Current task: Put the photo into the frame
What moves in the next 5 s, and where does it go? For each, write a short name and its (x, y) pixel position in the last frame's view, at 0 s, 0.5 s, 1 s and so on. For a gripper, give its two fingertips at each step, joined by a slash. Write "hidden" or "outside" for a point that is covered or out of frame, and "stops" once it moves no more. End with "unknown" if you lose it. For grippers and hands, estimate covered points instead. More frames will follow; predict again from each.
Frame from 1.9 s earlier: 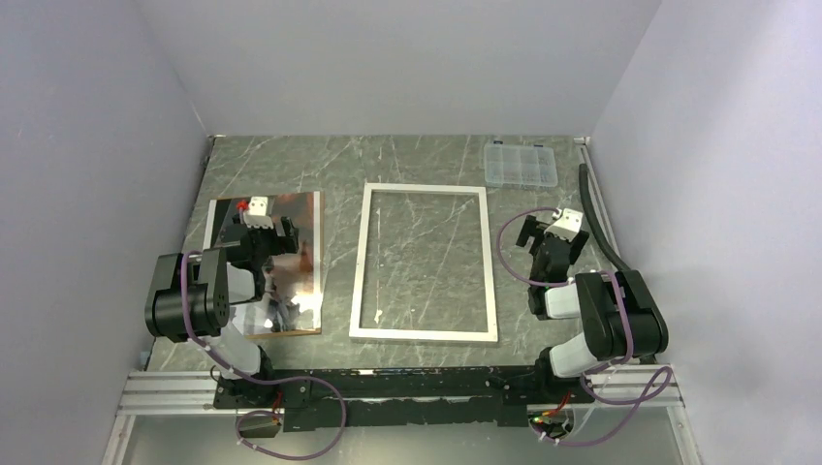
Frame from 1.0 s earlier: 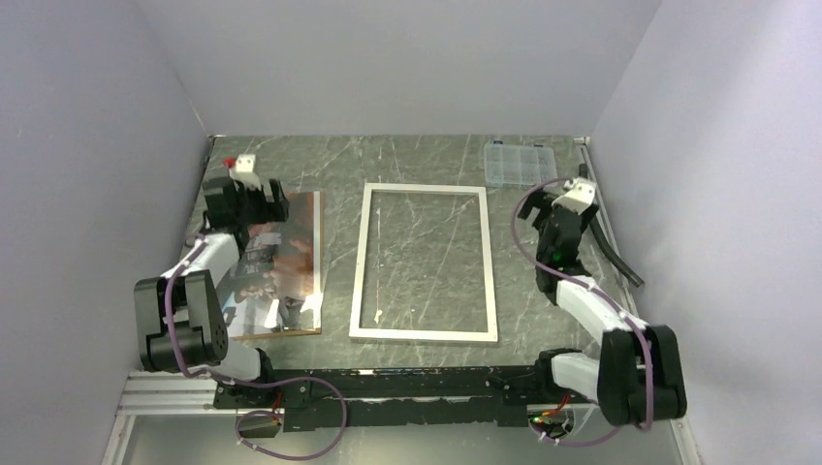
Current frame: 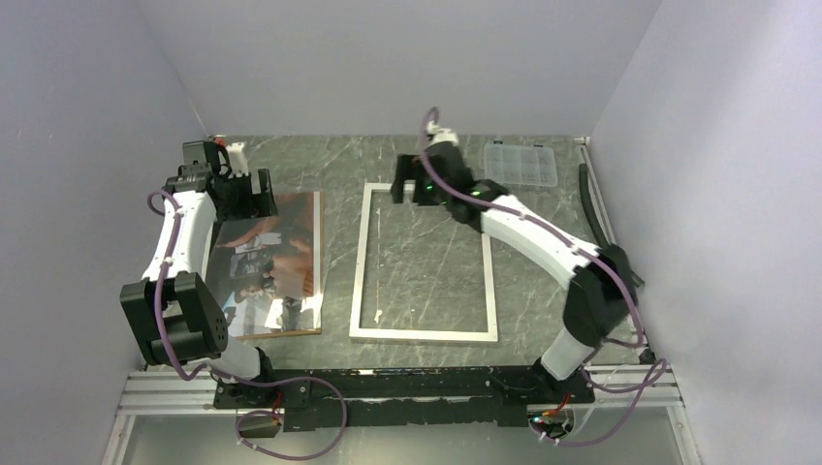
wooden picture frame: (424, 261) (424, 261) (424, 261) (420, 260) (400, 245) (362, 239) (356, 232) (374, 226) (403, 221) (420, 222) (426, 235)
robot's left gripper: (243, 217)/(276, 213) (238, 225)/(272, 220) (238, 231)/(272, 226) (239, 234)/(272, 229) (243, 237)/(275, 234) (260, 230)/(291, 229) (274, 207)/(306, 210) (310, 179)/(342, 186) (336, 173)/(367, 183) (334, 183)/(366, 194) (318, 203)/(350, 215)
robot's right gripper: (393, 190)/(429, 191) (344, 242)/(379, 234) (351, 256)/(381, 249) (355, 255)/(363, 254) (336, 236)/(344, 236) (309, 209)/(317, 212) (318, 188)/(322, 193) (356, 171)/(364, 186) (384, 170)/(400, 188) (418, 201)/(436, 208) (458, 232)/(467, 234)

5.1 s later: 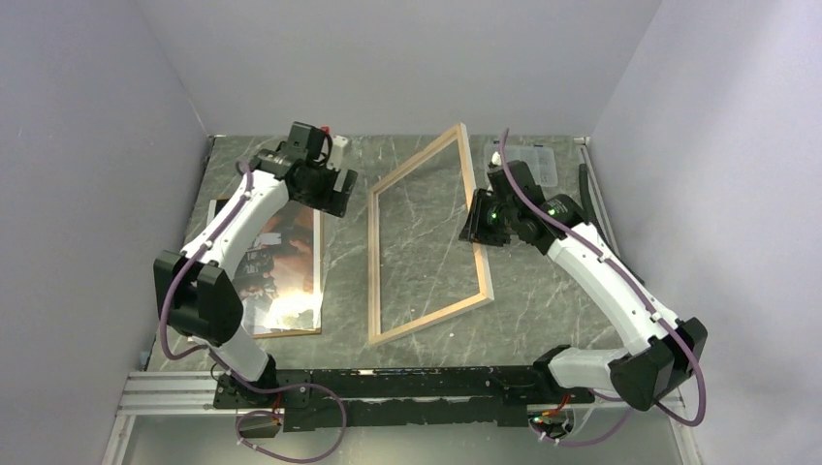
wooden picture frame: (426, 238) (424, 248) (421, 257) (420, 260) (420, 261) (420, 261) (429, 259) (441, 256) stops
robot's left gripper: (311, 202)/(344, 213) (288, 210)/(322, 218) (285, 217)/(319, 227) (276, 214)/(310, 223) (211, 211)/(248, 211) (163, 250)/(200, 245) (149, 256)/(183, 254) (168, 261)/(199, 261) (175, 260)/(206, 260) stops
robot's right gripper: (462, 237)/(471, 239) (477, 261)/(486, 262) (482, 280)/(490, 280) (477, 280)/(502, 279) (427, 241)/(459, 240) (342, 264)/(372, 255) (359, 269)/(385, 264) (375, 268)/(404, 266) (322, 241)/(355, 240) (323, 254)/(354, 254) (314, 253)/(344, 259)

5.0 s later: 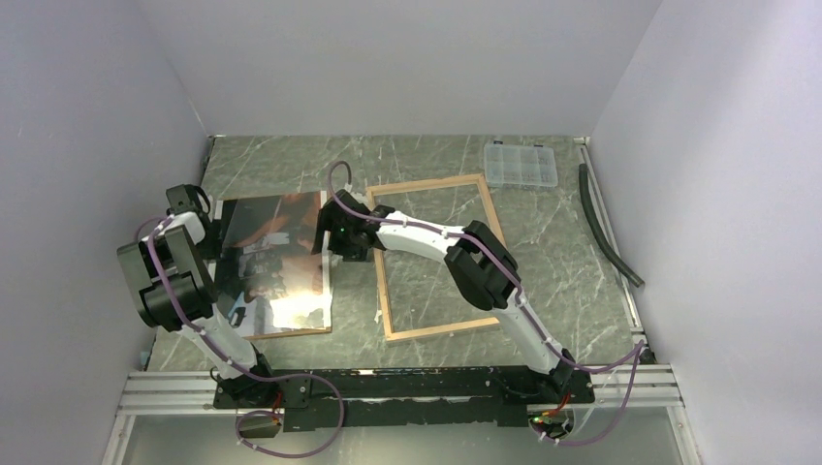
printed photo: (271, 263) (271, 263) (271, 263) (275, 263) (284, 264) (293, 266) (293, 266) (293, 266) (293, 266) (270, 267) (267, 268)
brown backing board: (271, 265) (271, 265) (271, 265) (275, 265) (284, 266) (293, 267) (293, 267) (293, 267) (293, 267) (270, 268) (267, 270)
clear plastic sheet: (271, 263) (271, 263) (271, 262) (275, 261) (283, 257) (294, 249) (419, 221) (453, 235) (452, 239) stops
robot's left gripper: (179, 262)/(209, 262) (180, 262)/(210, 262) (183, 261)/(210, 262) (184, 261)/(211, 262) (199, 269)/(226, 269) (177, 238)/(216, 237) (288, 218)/(320, 228) (348, 233)/(373, 252) (338, 239)/(361, 258) (312, 241)/(334, 263) (353, 226)/(380, 242)
robot's right gripper: (314, 253)/(344, 260) (306, 256)/(333, 265) (306, 250)/(328, 261) (295, 237)/(314, 247) (314, 248)/(314, 249) (322, 209)/(322, 209) (459, 181)/(460, 181) (501, 218)/(502, 218) (502, 226)/(502, 226) stops

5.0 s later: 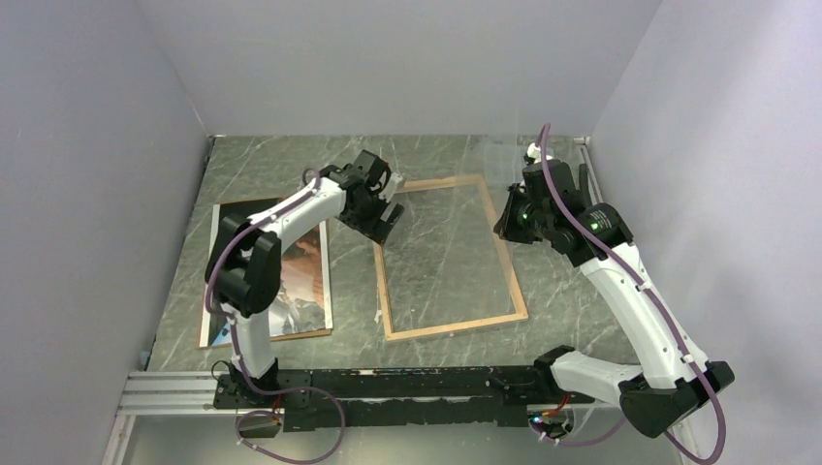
wooden picture frame: (443, 256) (442, 256) (434, 258) (431, 258) (428, 260) stops
clear plastic sheet: (448, 241) (448, 241) (437, 241) (428, 245) (420, 241) (411, 236) (404, 236) (399, 238) (402, 239) stops
robot's left gripper: (356, 229)/(383, 244) (364, 254)/(382, 262) (365, 255)/(373, 260) (362, 253)/(370, 258) (352, 253)/(358, 257) (327, 220)/(337, 223) (332, 244)/(341, 245) (339, 252)/(344, 253) (350, 262)/(351, 262) (351, 267)/(351, 267) (353, 269)/(353, 269)
robot's right gripper: (498, 228)/(498, 228) (499, 227)/(499, 227) (486, 233)/(486, 233) (479, 233)/(480, 233) (466, 251)/(466, 251) (455, 220)/(455, 221) (438, 216)/(439, 216) (435, 224)/(436, 224) stops

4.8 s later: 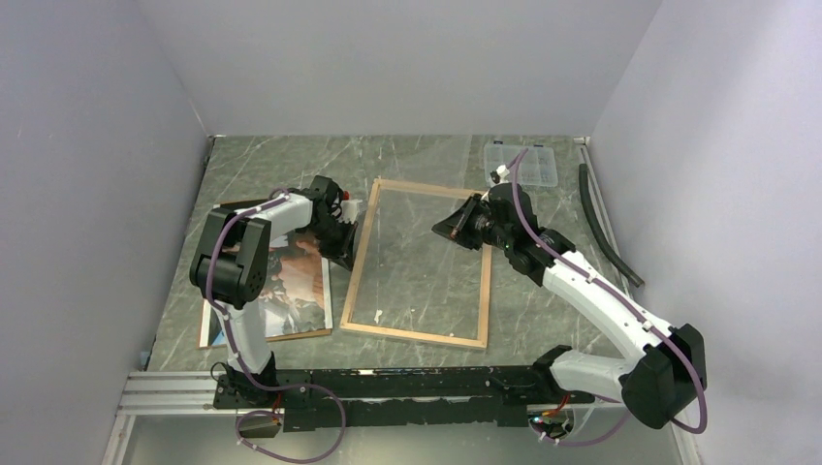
clear plastic sheet: (406, 240) (408, 242) (410, 243) (413, 245) (417, 250) stops
robot's right gripper: (435, 227)/(435, 227) (436, 230)/(436, 230) (438, 231)/(438, 231) (442, 232)/(442, 232) (450, 242)/(450, 242) (453, 252)/(453, 252) (453, 256)/(453, 256) (449, 247)/(449, 247) (445, 242)/(445, 242) (441, 239)/(441, 239) (436, 241)/(450, 250)

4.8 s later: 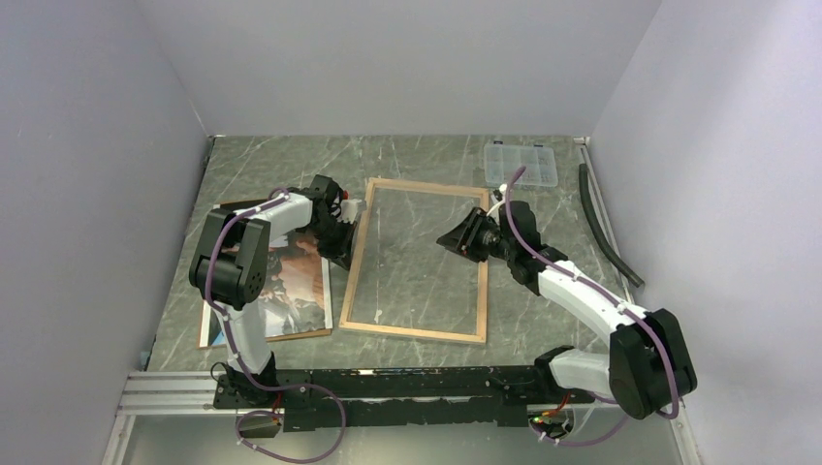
robot's right gripper: (438, 240)/(446, 245) (436, 242)/(453, 251) (436, 237)/(448, 242) (439, 238)/(440, 238) (434, 233)/(434, 233) (437, 237)/(437, 237) (448, 256)/(448, 256) (448, 258)/(448, 258) (449, 260)/(450, 260) (450, 263)/(451, 264) (440, 264)/(462, 274)

